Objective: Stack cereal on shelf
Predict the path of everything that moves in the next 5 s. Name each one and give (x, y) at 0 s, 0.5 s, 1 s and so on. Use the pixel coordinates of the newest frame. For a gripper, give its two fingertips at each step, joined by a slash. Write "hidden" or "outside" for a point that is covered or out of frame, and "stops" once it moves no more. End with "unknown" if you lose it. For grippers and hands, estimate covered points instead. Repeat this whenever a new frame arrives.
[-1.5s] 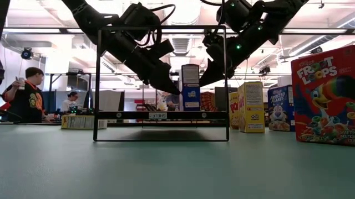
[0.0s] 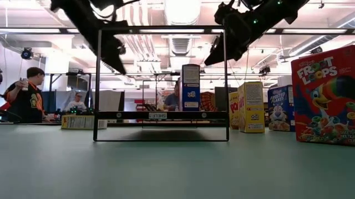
yellow Corn Pops cereal box: (251, 107) (251, 107) (251, 107) (251, 107) (251, 107) (251, 107) (253, 107) (251, 107) (250, 107) (248, 103) (229, 79)
robot's left gripper: (124, 74)/(124, 74) (113, 72)/(113, 72) (113, 71)/(113, 71) (106, 65)/(106, 65) (95, 63)/(95, 63) stops
robot's right gripper: (205, 64)/(205, 64) (216, 60)/(216, 60) (234, 51)/(234, 52) (242, 63)/(255, 67) (239, 83)/(256, 84) (243, 89)/(255, 90) (241, 87)/(259, 87) (241, 85)/(259, 86) (241, 94)/(254, 94) (242, 90)/(252, 90) (226, 64)/(236, 67)

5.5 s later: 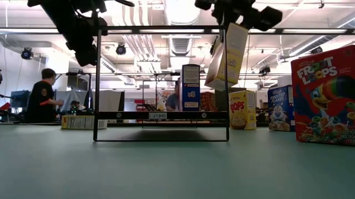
yellow Corn Pops cereal box: (226, 57) (205, 48) (183, 39) (192, 53) (200, 70) (200, 77) stops
robot's left gripper: (95, 64)/(95, 64) (95, 64)/(95, 64) (95, 64)/(95, 64) (95, 65)/(95, 65) (94, 65)/(94, 65) (94, 65)/(94, 65) (94, 65)/(94, 65) (101, 67)/(101, 67) (122, 54)/(122, 54) (144, 29)/(144, 29) (167, 43)/(167, 43)
robot's right gripper: (224, 43)/(236, 47) (214, 31)/(227, 37) (187, 23)/(198, 31) (192, 36)/(203, 41) (197, 60)/(209, 63) (193, 61)/(210, 64) (185, 50)/(209, 57) (204, 36)/(214, 41) (217, 40)/(217, 40) (214, 64)/(214, 64) (217, 77)/(217, 77)

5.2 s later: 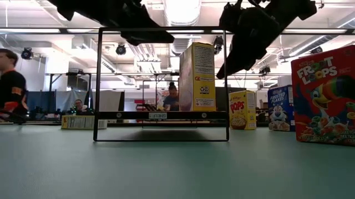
robot's left gripper: (174, 43)/(174, 43) (177, 50)/(177, 50) (175, 57)/(175, 57) (172, 29)/(172, 29) (151, 54)/(151, 54) (162, 62)/(162, 62) (170, 62)/(170, 62) (175, 64)/(175, 64) (177, 61)/(177, 61) (175, 56)/(175, 56) (154, 30)/(154, 30)
robot's right gripper: (217, 78)/(217, 78) (215, 78)/(215, 78) (215, 80)/(215, 80) (215, 80)/(215, 80) (215, 80)/(215, 80) (215, 80)/(215, 80) (211, 76)/(211, 76) (213, 78)/(213, 78) (206, 70)/(206, 70) (213, 68)/(213, 68) (207, 34)/(207, 34)

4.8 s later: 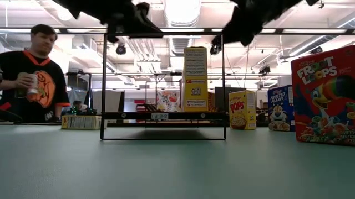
yellow Corn Pops cereal box: (242, 110) (242, 110) (242, 110) (242, 110) (242, 110) (242, 110) (242, 110) (242, 110) (242, 109) (231, 82) (220, 55)
robot's left gripper: (163, 36)/(163, 36) (145, 33)/(145, 33) (135, 31)/(135, 31) (133, 33)/(133, 33) (133, 32)/(133, 32) (124, 28)/(124, 28) (119, 25)/(119, 25) stops
robot's right gripper: (212, 44)/(212, 44) (202, 37)/(202, 37) (218, 60)/(218, 60) (237, 79)/(240, 79) (236, 88)/(247, 89) (233, 92)/(243, 93) (234, 92)/(246, 92) (237, 104)/(247, 104) (238, 101)/(244, 101) (235, 90)/(240, 90) (225, 55)/(230, 56)

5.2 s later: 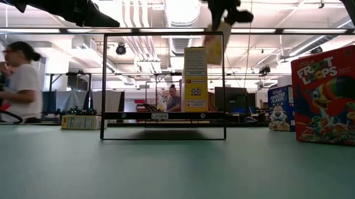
yellow Corn Pops cereal box: (216, 44) (187, 6) (159, 3) (162, 22) (156, 57) (153, 68) (152, 73) (150, 79) (148, 83) stops
robot's left gripper: (119, 25)/(119, 25) (119, 26)/(119, 26) (118, 24)/(118, 24) (118, 25)/(118, 25) (119, 26)/(119, 26) (120, 29)/(120, 29) (120, 30)/(120, 30) (121, 33)/(121, 33) (127, 20)/(127, 20) (137, 26)/(137, 26) (139, 32)/(139, 32)
robot's right gripper: (214, 33)/(220, 37) outside outside (163, 9)/(172, 17) (155, 46)/(165, 52) (152, 54)/(164, 61) (149, 53)/(167, 63) (168, 27)/(179, 40) (190, 19)/(187, 30) (198, 37)/(195, 45) (210, 38)/(205, 44)

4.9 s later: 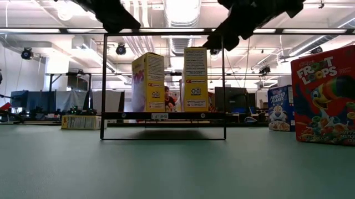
robot's left gripper: (140, 27)/(140, 27) (145, 43)/(143, 40) (147, 49)/(138, 43) (150, 55)/(141, 49) (151, 54)/(138, 47) (150, 59)/(135, 56) (155, 69)/(140, 69) (156, 72)/(139, 73) (156, 72)/(139, 73) (154, 72)/(142, 73) (153, 71)/(142, 72)
robot's right gripper: (207, 40)/(203, 47) (221, 23)/(215, 30) (232, 19)/(224, 27) (232, 21)/(223, 29) stops

